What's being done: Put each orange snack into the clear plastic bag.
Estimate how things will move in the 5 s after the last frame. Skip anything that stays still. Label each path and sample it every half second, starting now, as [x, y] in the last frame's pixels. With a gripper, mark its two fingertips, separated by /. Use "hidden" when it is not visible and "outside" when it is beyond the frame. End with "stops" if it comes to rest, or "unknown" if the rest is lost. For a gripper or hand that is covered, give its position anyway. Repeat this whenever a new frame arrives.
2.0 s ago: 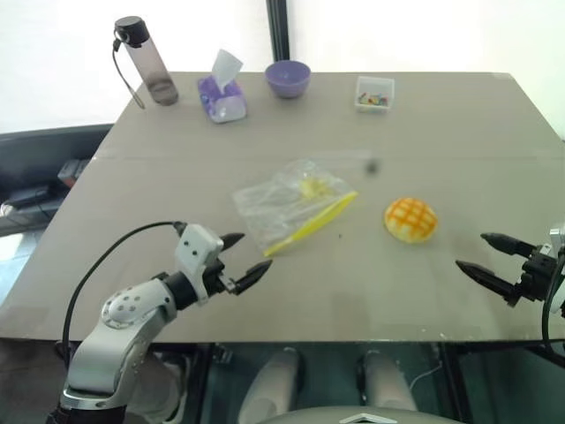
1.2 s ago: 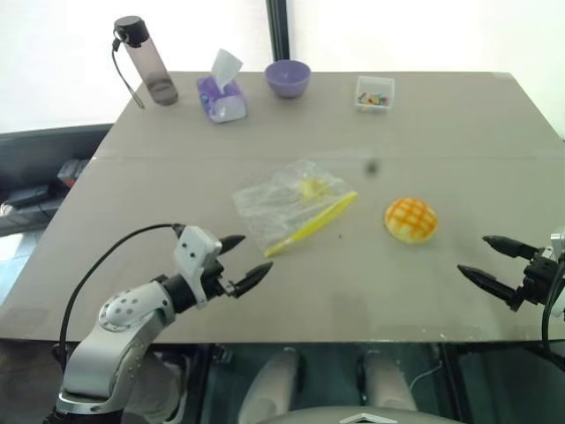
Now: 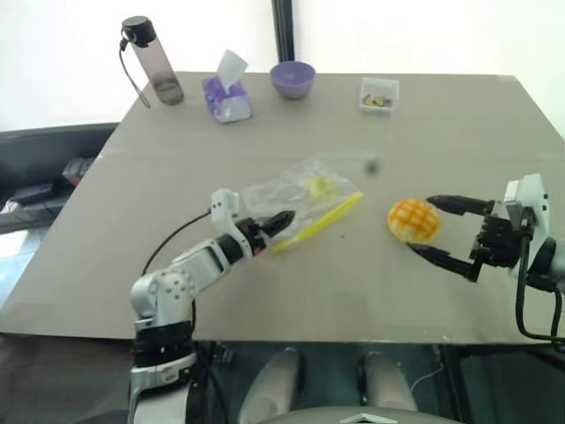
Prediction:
clear zip bag with yellow seal: [300, 203] [313, 202] [313, 204] [316, 206] [316, 208] [318, 204] [324, 191] [330, 178] [331, 170] [328, 170] [326, 164]
left gripper: [284, 217]/[295, 212] [295, 217]/[298, 215] [300, 213]/[303, 211] [303, 212]/[305, 210] [302, 214]/[304, 212] [297, 211]/[301, 210] [282, 200]/[291, 200] [267, 189]/[281, 190] [307, 182]/[322, 196] [305, 193]/[315, 206] [305, 197]/[308, 199]
right gripper: [426, 199]/[406, 244] [411, 203]/[389, 244] [381, 216]/[368, 232] [355, 221]/[350, 226] [364, 213]/[354, 226] [372, 201]/[360, 215] [376, 183]/[368, 192] [379, 164]/[375, 169] [374, 165]/[370, 168] [367, 162]/[364, 166] [365, 161]/[362, 165]

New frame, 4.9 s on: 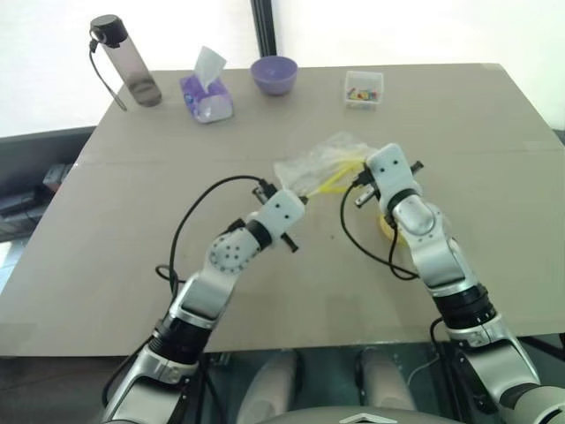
clear zip bag with yellow seal: [327, 165] [325, 160] [323, 159] [322, 158] [322, 157] [324, 155] [334, 161] [337, 170] [337, 175] [338, 176] [336, 170]
left gripper: [305, 198]/[308, 200] [302, 192]/[305, 195] [295, 185]/[301, 195] [293, 181]/[299, 195] [295, 182]/[299, 192] [296, 179]/[298, 181] [300, 179]/[302, 181] [309, 185]/[311, 187] [313, 188]/[315, 191] [314, 189]/[315, 192] [306, 186]/[308, 189]
right gripper: [365, 162]/[363, 165] [362, 160]/[359, 163] [361, 160]/[359, 163] [361, 160]/[358, 163] [361, 160]/[357, 164] [361, 159]/[355, 165] [362, 160]/[357, 165] [358, 167]/[354, 171] [361, 171]/[349, 192] [371, 180]/[351, 209] [424, 215]/[392, 226]

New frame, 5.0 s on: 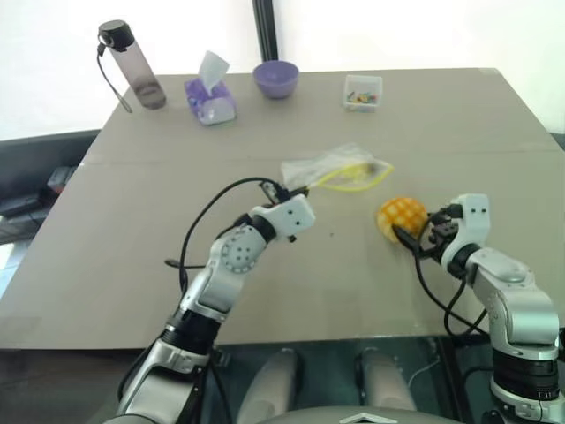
clear zip bag with yellow seal: [336, 170] [334, 167] [337, 168] [348, 176] [350, 178] [354, 180] [356, 181] [355, 180] [376, 145] [369, 162] [366, 203]
round orange bun: [402, 220] [398, 221] [380, 202] [370, 189] [364, 181] [366, 182] [369, 184] [370, 184] [387, 155] [377, 164] [373, 192]
left gripper: [306, 186]/[308, 189] [304, 186]/[306, 189] [309, 189]/[311, 192] [325, 196]/[327, 199] [339, 201]/[341, 203] [329, 191]/[331, 193] [326, 190]/[328, 192] [324, 189]/[326, 192] [327, 124]/[329, 127] [316, 162]/[328, 176] [335, 201]/[348, 222]
right gripper: [424, 215]/[392, 226] [412, 221]/[401, 225] [394, 201]/[386, 207] [384, 188]/[377, 194] [377, 183]/[371, 193] [402, 200]/[386, 220] [412, 191]/[394, 214] [408, 192]/[401, 200] [433, 113]/[429, 118] [429, 164]/[417, 182] [395, 178]/[382, 208]

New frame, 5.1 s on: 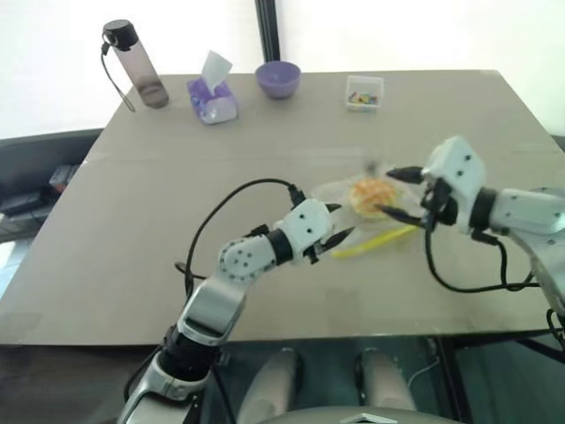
clear zip bag with yellow seal: [367, 212] [369, 211] [367, 210] [359, 196] [356, 190] [357, 189] [358, 188] stops
left gripper: [342, 206]/[355, 227] [335, 237]/[341, 260] [333, 240]/[339, 262] [337, 213]/[342, 235] [342, 202]/[347, 221] [341, 204]/[344, 214] [341, 205]/[343, 208] [345, 204]/[347, 208] [345, 205]/[347, 208] [346, 207]/[347, 209] [348, 210]/[349, 213]
right gripper: [386, 173]/[374, 206] [403, 223]/[395, 252] [397, 216]/[395, 231] [390, 194]/[388, 202] [384, 185]/[381, 196] [376, 185]/[370, 208] [362, 186]/[355, 219] [354, 199]/[352, 216] [351, 204]/[350, 208] [358, 203]/[357, 208] [390, 202]/[389, 207]

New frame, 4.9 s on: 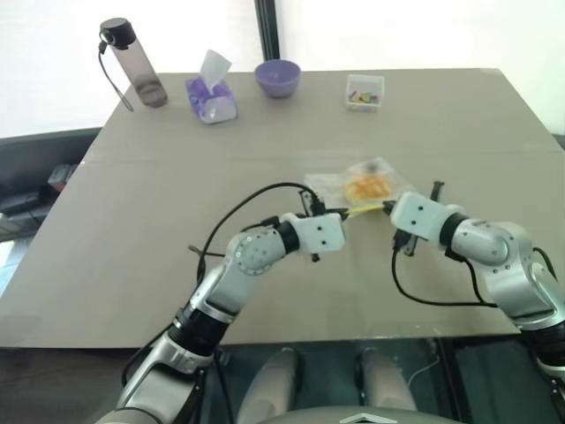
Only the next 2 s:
clear zip bag with yellow seal: [362, 187] [364, 188] [363, 194] [362, 199] [362, 203]
left gripper: [348, 209]/[349, 213] [348, 210]/[349, 214] [322, 210]/[329, 218] [295, 210]/[308, 221] [275, 209]/[292, 224]
right gripper: [383, 202]/[382, 208] [417, 201]/[416, 206] [431, 210]/[424, 219] [444, 219]/[433, 232] [456, 226]/[440, 243]

